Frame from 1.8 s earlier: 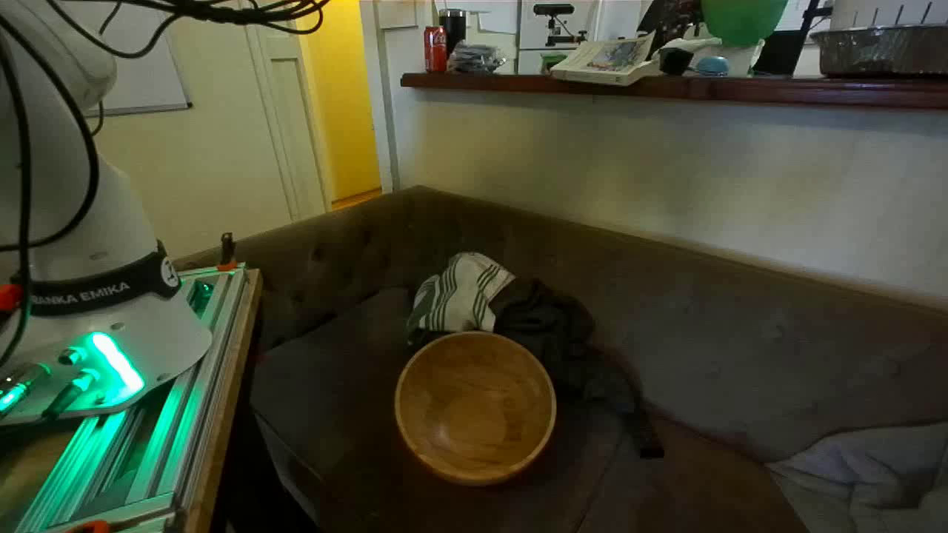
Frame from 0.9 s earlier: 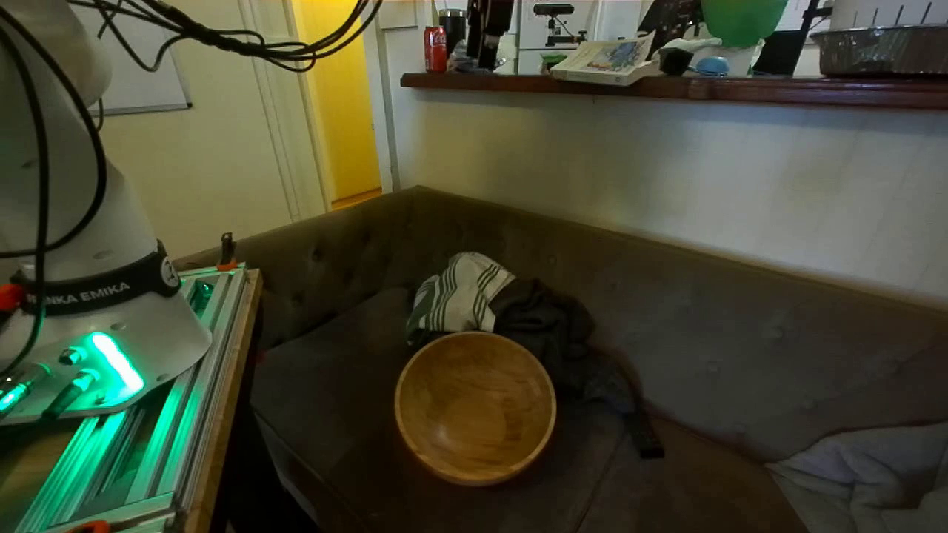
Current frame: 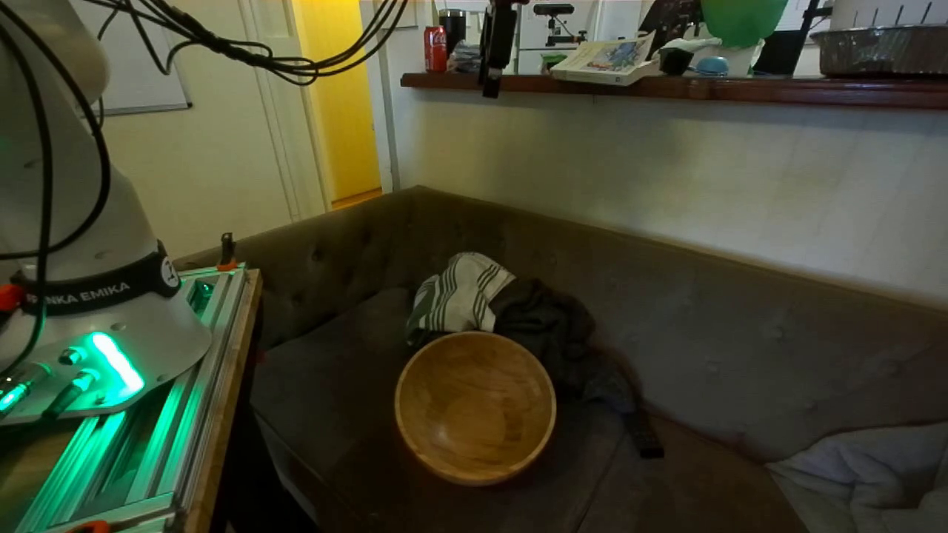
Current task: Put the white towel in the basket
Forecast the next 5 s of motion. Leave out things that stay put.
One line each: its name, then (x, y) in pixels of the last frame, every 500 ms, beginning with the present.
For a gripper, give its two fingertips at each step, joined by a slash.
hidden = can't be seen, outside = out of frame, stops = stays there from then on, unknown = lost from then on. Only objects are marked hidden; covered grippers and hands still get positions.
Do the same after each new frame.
white towel with green stripes: (459, 296) (459, 296) (459, 296) (459, 296) (459, 296) (459, 296) (459, 296) (459, 297) (459, 299) (457, 295) (452, 274)
gripper: (492, 97)/(487, 88) (492, 100)/(487, 91) (451, 178)/(455, 162) (425, 255)/(436, 237) (430, 278)/(439, 260) (448, 293)/(463, 272) (459, 315)/(478, 294) (471, 323)/(490, 302) (475, 327)/(486, 315) (476, 308)/(477, 306) (475, 259)/(476, 257)

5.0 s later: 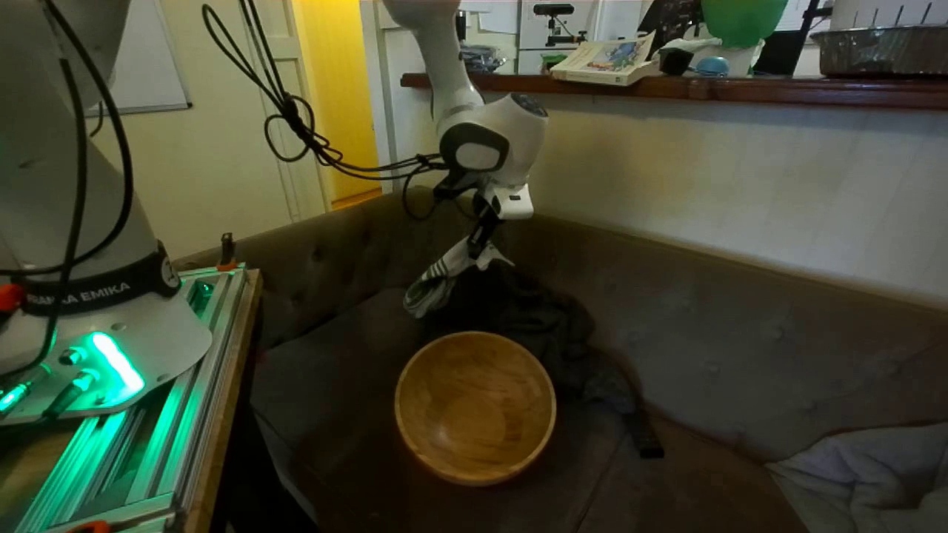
white towel with green stripes: (452, 274) (450, 288) (449, 296) (463, 318) (468, 343) (465, 356) (464, 362) stops
gripper: (475, 259)/(476, 257) (464, 245)/(466, 242) (460, 248)/(462, 246) (490, 297)/(492, 296) (459, 345)/(462, 346) (437, 384)/(441, 385) (461, 383)/(469, 384) (449, 346)/(471, 342) (448, 303)/(466, 290) (451, 308)/(467, 295) (463, 316)/(476, 301)

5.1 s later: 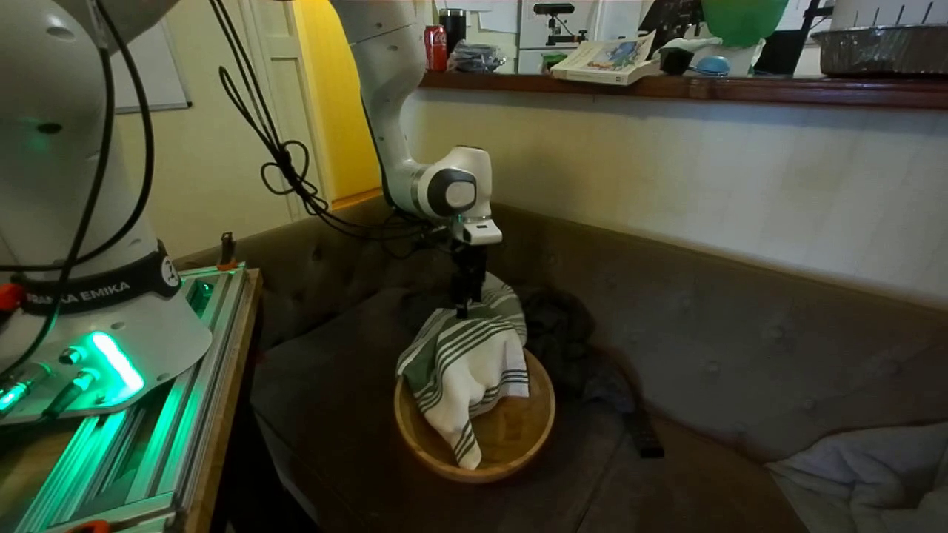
white towel with green stripes: (465, 364) (465, 368) (467, 366) (468, 364) (466, 379) (465, 394) stops
gripper: (464, 317)/(477, 303) (473, 329)/(480, 320) (480, 328)/(481, 327) (478, 301)/(479, 301) (473, 298)/(475, 297) (472, 347)/(475, 347) (436, 383)/(448, 383) (433, 331)/(461, 327) (420, 303)/(447, 296) (422, 321)/(443, 311) (441, 331)/(453, 311)

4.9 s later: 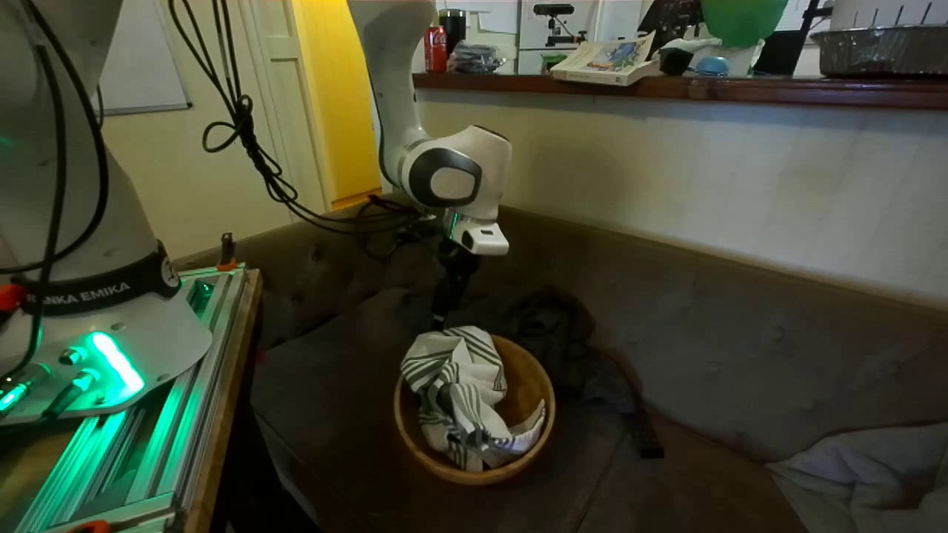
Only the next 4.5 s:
white towel with green stripes: (465, 397) (466, 398) (466, 399) (467, 400) (473, 408) (479, 416) (481, 422) stops
gripper: (440, 329)/(454, 310) (437, 344)/(444, 318) (432, 353)/(437, 333) (441, 346)/(442, 340) (447, 344)/(447, 342) (475, 353)/(476, 351) (475, 385)/(477, 383) (462, 406)/(468, 403) (448, 389)/(475, 382) (460, 351)/(483, 335)

